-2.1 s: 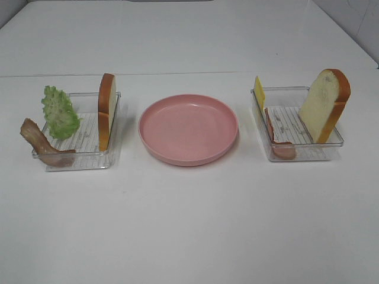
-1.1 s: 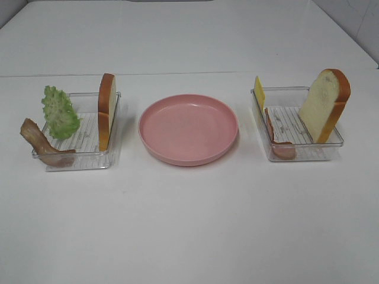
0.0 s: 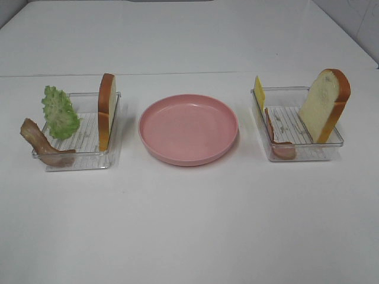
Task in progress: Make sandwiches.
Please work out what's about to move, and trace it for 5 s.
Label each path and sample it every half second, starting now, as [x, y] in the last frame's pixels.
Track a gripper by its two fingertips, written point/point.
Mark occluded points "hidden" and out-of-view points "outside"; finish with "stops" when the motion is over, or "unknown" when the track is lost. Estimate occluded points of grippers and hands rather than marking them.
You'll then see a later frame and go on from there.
white bread slice: [107, 112] [107, 112] [107, 112] [107, 112] [107, 112] [105, 112] [103, 112] [101, 112] [102, 112] [111, 94] [131, 55]
left gripper: outside outside outside [5, 60]/[55, 57] [49, 72]/[94, 72] [66, 75]/[109, 76] [69, 75]/[112, 76] [73, 75]/[114, 76] [86, 88]/[110, 91] [99, 75]/[114, 80] [113, 32]/[129, 37]

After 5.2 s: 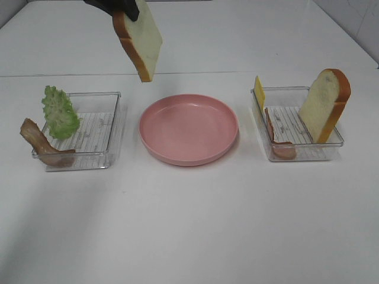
white bread slice: [139, 39] [173, 76] [207, 112] [200, 117] [193, 122] [190, 127] [188, 131] stops
left gripper: [118, 15]/[135, 20] [151, 57]/[167, 58] [183, 98]/[200, 96] [176, 105]/[194, 101] [161, 114]/[198, 103] [149, 82]/[186, 79] [137, 50]/[174, 55] [89, 56]/[128, 59] [41, 63]/[82, 63] [31, 86]/[68, 86] [48, 99]/[66, 100]

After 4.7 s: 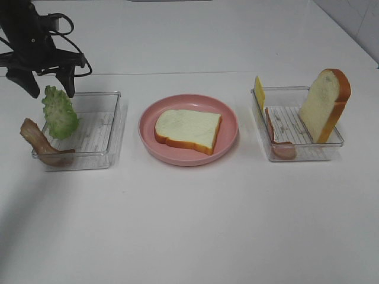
green lettuce leaf: [60, 113] [63, 115] [72, 102] [115, 59] [173, 66] [193, 107] [190, 120] [186, 123] stops
left gripper: [36, 98]/[71, 97] [54, 100]/[64, 102] [64, 87]/[71, 90] [105, 44]/[112, 46] [162, 53]/[169, 53] [185, 93]/[192, 93] [180, 106]/[187, 106] [165, 102]/[190, 97] [140, 82]/[176, 79] [86, 69]/[127, 69] [15, 65]/[64, 63]

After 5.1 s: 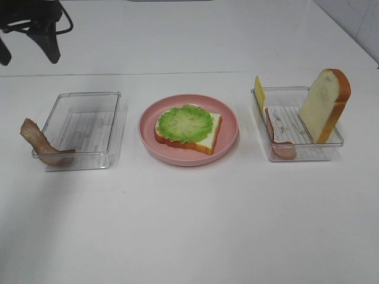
brown bacon strip: [45, 146] [45, 146] [45, 146] [45, 146] [47, 147] [51, 131] [86, 91] [153, 85] [192, 104] [188, 109] [183, 114]
left gripper: [6, 64]/[55, 63] [0, 113]/[31, 112] [3, 128]/[47, 125] [22, 133]/[55, 131] [36, 133]/[47, 134] [44, 115]/[51, 117] [87, 77]/[93, 78] [153, 71]/[159, 69] [191, 91]/[197, 88] [182, 96]/[189, 93] [172, 102]/[180, 99]

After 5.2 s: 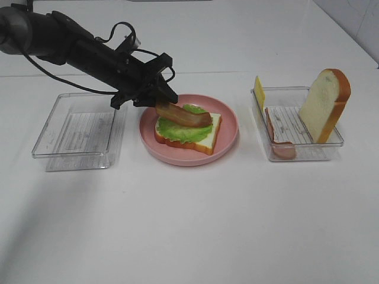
left gripper: [168, 104]/[177, 101] [130, 96]/[164, 88] [82, 70]/[122, 70] [33, 49]/[81, 53] outside outside outside outside outside outside outside
right gripper: outside outside outside outside outside outside outside outside [378, 80]/[378, 85] [331, 80]/[374, 84] [264, 92]/[306, 94]

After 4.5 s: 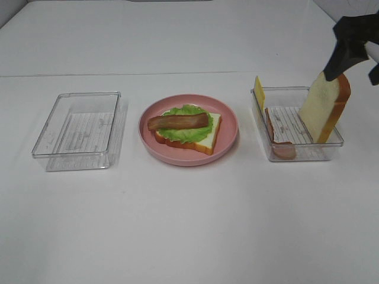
pinkish bacon strip: [277, 138] [277, 138] [277, 138] [277, 138] [277, 138] [278, 137] [276, 116] [258, 82] [202, 80] [157, 85] [161, 108]
right gripper: [327, 80]/[373, 84] [260, 93]/[301, 95] [254, 110]/[290, 110] [253, 124]/[284, 123] [257, 127]/[280, 126] [265, 130]/[274, 128] [271, 107]/[278, 105] [258, 70]/[264, 69] [202, 65]/[208, 68] [159, 67]/[164, 72] [165, 92]/[170, 97]

